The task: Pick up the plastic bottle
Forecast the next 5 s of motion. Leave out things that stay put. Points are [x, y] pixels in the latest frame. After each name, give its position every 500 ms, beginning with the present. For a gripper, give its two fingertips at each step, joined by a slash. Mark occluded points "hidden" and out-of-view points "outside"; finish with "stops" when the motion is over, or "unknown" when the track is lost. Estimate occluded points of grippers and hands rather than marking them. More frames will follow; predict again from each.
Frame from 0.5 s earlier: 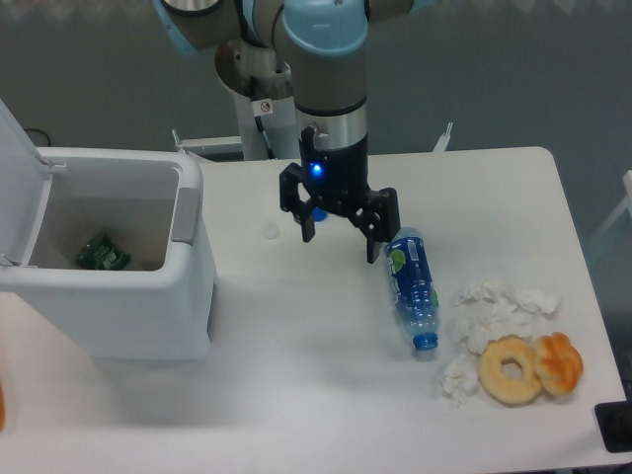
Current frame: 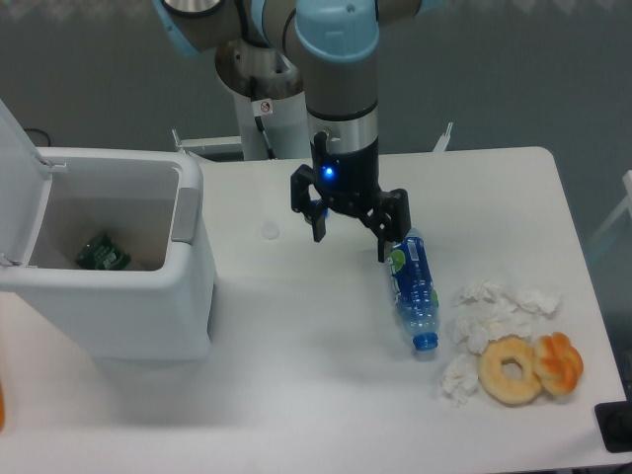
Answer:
blue plastic bottle: [413, 286] [413, 286] [413, 286] [413, 286] [413, 286] [413, 286] [413, 286] [414, 287] [415, 287] [413, 288] [377, 294]
gripper: [384, 257]/[325, 239] [402, 235]/[344, 223] [411, 226]/[353, 221] [414, 221]/[358, 220] [434, 263]/[379, 261] [446, 287]/[392, 286] [450, 298]/[398, 298] [447, 305]/[396, 305] [446, 306]/[399, 305] [442, 307]/[404, 306] [460, 304]/[418, 304]

